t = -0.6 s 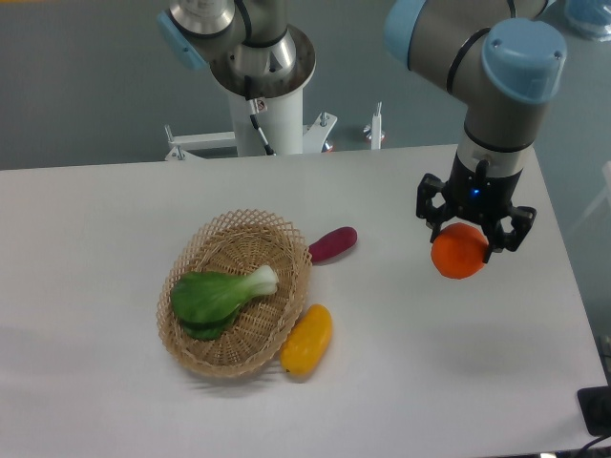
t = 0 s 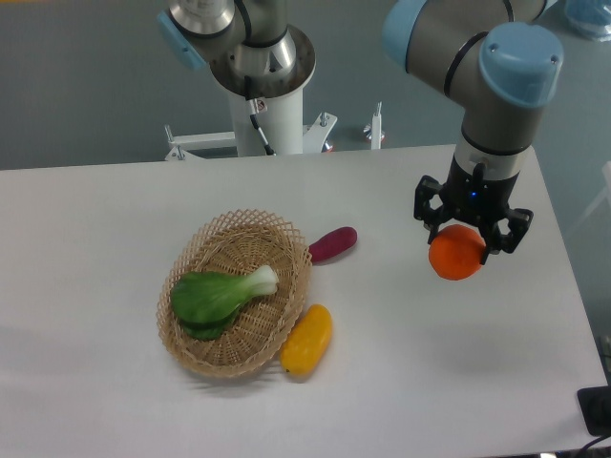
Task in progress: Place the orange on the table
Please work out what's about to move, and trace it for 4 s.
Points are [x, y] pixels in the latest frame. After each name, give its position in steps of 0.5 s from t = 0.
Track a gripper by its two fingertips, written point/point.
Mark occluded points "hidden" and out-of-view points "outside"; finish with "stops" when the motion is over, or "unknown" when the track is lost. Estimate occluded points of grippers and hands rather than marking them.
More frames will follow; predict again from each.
orange: [456, 252] [458, 275] [459, 297] [451, 314] [424, 321] [415, 322] [412, 322] stops
gripper: [476, 258]/[438, 244] [474, 268]/[436, 254] [481, 301]/[445, 289] [472, 317]/[436, 308] [439, 324]/[404, 313] [434, 324]/[399, 313] [431, 325]/[397, 313] [431, 325]/[394, 312] [437, 325]/[390, 309]

